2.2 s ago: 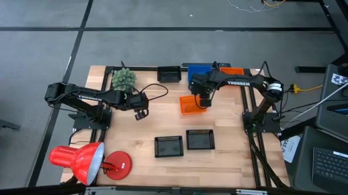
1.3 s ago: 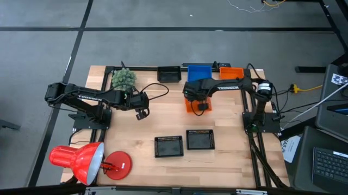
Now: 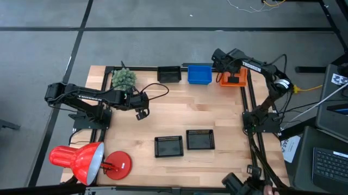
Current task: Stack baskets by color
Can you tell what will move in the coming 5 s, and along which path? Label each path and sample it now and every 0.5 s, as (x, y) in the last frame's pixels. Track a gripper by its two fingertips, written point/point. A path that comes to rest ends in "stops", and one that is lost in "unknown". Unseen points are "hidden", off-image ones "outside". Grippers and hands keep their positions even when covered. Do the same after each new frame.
orange basket: (233, 77) (231, 77) (231, 77) (230, 78) (230, 78) (229, 80) (228, 80) (227, 79) (226, 76) stops
robot's right gripper: (238, 69)/(238, 69) (234, 69)/(234, 68) (237, 69)/(237, 63) (234, 69)/(236, 64) (233, 69)/(235, 65) (225, 74)/(227, 70) (225, 71)/(227, 67) (225, 94)/(228, 90) (225, 86)/(228, 83) (223, 87)/(226, 85) (222, 108)/(225, 106)

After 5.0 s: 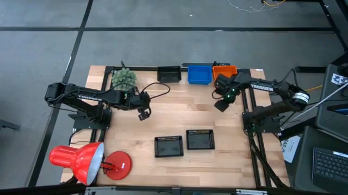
black basket: (169, 146) (169, 146) (169, 146) (169, 146) (169, 137) (171, 114) (169, 77) (171, 69) (169, 71) (169, 75) (169, 75)
robot's left gripper: (146, 100)/(147, 104) (166, 114)/(166, 117) (171, 132)/(170, 135) (168, 134)/(168, 138) (167, 136)/(167, 139) (171, 114)/(171, 114) (164, 65)/(164, 65) (170, 64)/(170, 64) (167, 65)/(167, 65) (168, 65)/(168, 67) (182, 81)/(183, 83)
robot's right gripper: (222, 108)/(225, 106) (226, 119)/(229, 117) (225, 120)/(228, 117) (225, 118)/(228, 116) stops

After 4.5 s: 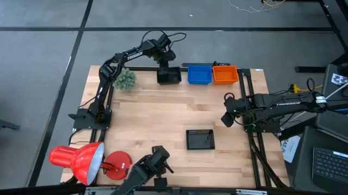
black basket: (200, 139) (200, 139) (200, 139) (200, 139) (197, 139) (187, 112) (174, 76) (170, 73) stops
robot's left gripper: (168, 65)/(168, 67) (182, 81)/(183, 83) (193, 119)/(192, 122) (196, 128)/(196, 131) (193, 131)/(193, 133) (181, 108)/(181, 108) (165, 66)/(165, 66) (164, 68)/(164, 68) (164, 67)/(164, 67) (166, 67)/(166, 70) (166, 61)/(167, 64)

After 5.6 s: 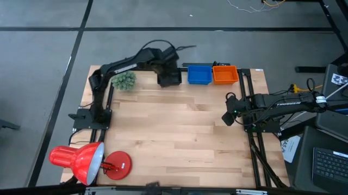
robot's left gripper: (166, 72)/(167, 75) (146, 87)/(148, 91) (141, 102)/(142, 106) (140, 106)/(140, 109) stops
robot's right gripper: (226, 115)/(229, 112) (225, 114)/(226, 110) (223, 120)/(222, 115) (223, 121)/(222, 116) (219, 125)/(218, 119) (218, 127)/(217, 122) (218, 120)/(217, 114) stops

